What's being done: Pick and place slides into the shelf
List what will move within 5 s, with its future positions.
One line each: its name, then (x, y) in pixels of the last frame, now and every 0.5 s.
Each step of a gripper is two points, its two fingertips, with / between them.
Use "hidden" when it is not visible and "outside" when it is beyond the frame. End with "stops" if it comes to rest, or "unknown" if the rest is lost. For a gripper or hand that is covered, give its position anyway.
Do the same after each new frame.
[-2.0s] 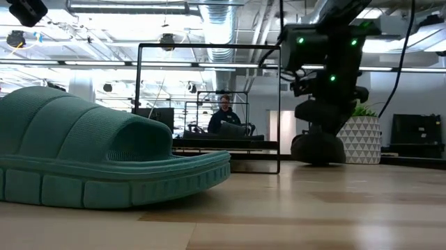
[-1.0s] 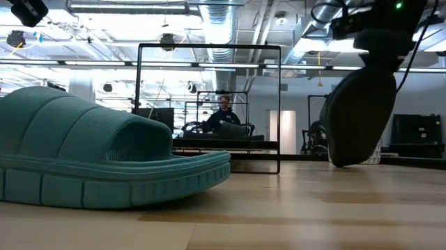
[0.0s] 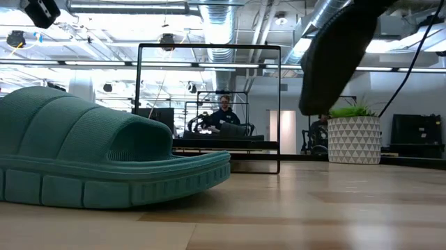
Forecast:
black slide sandal: (338, 58) (318, 39) (296, 26) (274, 12) (254, 2) (246, 1) (242, 1) (240, 0) (234, 1) (232, 1) (228, 0)
robot's left gripper: outside outside outside (136, 11)/outside (170, 9)/outside (199, 5)/outside (220, 7)/outside stops
robot's right gripper: (345, 40)/(345, 40) (328, 19)/(328, 19) outside outside outside outside outside outside outside outside outside

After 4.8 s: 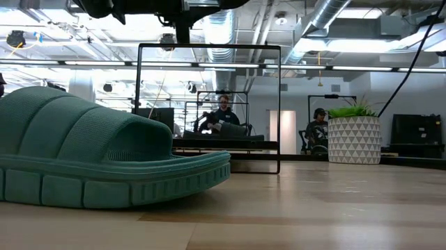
black slide sandal: (231, 1) (224, 0) hidden hidden hidden hidden hidden hidden hidden (223, 7) (233, 26)
robot's left gripper: (221, 6)/outside (221, 5)/outside (221, 2)/outside (221, 2)/outside (221, 1)/outside outside outside outside outside (218, 12)/(218, 9) (206, 39)/(207, 35)

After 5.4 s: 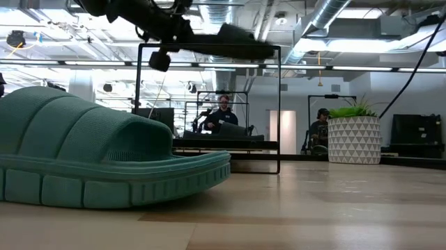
black slide sandal: (226, 44) (214, 69) (205, 87) (204, 96) (211, 102) (218, 104) (216, 110) (215, 116) (218, 120) stops
robot's left gripper: (198, 51)/(199, 48) (186, 77)/(187, 74) (178, 94)/(179, 91) (179, 101)/(180, 98) (189, 106)/(190, 103) (190, 111)/(192, 108) (190, 108)/(192, 106) (187, 110)/(189, 108) (195, 118)/(197, 115) (193, 120)/(195, 117) (192, 120)/(194, 118)

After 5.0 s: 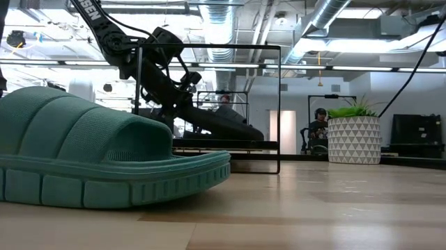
black slide sandal: (220, 122) (220, 124) (219, 124) (219, 124) (218, 124) (218, 124) (218, 124) (217, 127) (221, 131) stops
robot's left gripper: (192, 120)/(194, 118) (191, 122)/(196, 115) (193, 121)/(198, 115) (193, 125)/(202, 113) (192, 127)/(203, 113) (193, 125)/(205, 111) (186, 122)/(200, 112) (180, 125)/(195, 116) (183, 140)/(199, 131) (177, 141)/(193, 133) (175, 140)/(191, 133)

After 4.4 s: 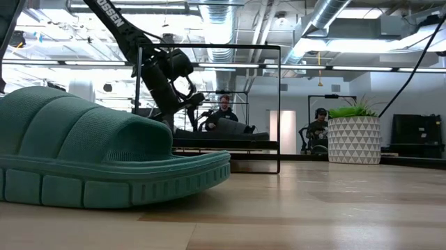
robot's left gripper: (178, 141)/(194, 133) (174, 141)/(190, 133) (177, 140)/(192, 132) (164, 126)/(180, 120) (163, 62)/(175, 53) outside outside outside (96, 20)/outside (107, 49)/(103, 24) (100, 80)/(109, 60)

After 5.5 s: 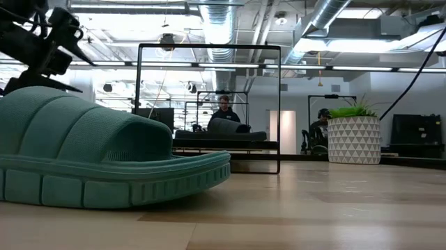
robot's left gripper: (81, 91)/(95, 69) (94, 100)/(107, 82) (105, 93)/(117, 86) (112, 109)/(118, 110) (127, 129)/(129, 128) (124, 134)/(125, 132) (131, 134)/(131, 133) (127, 142)/(125, 141) (131, 143)/(130, 144) (125, 156)/(123, 155) (127, 156)/(126, 156)

